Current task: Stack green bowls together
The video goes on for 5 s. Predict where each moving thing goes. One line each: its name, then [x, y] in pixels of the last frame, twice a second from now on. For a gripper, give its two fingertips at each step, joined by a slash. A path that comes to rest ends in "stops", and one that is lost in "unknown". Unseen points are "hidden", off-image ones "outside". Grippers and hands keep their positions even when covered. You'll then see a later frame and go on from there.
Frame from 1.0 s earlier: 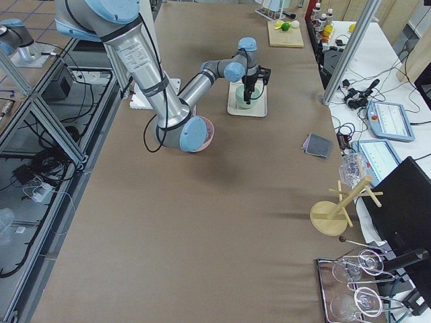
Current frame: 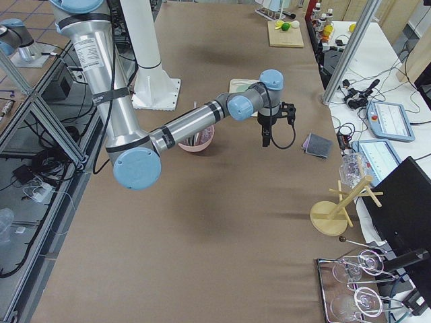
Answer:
robot's right gripper: [264, 130]/[265, 146] [262, 160]/[265, 179] [246, 191]/[249, 213] [223, 212]/[223, 237] [223, 209]/[223, 233] stops

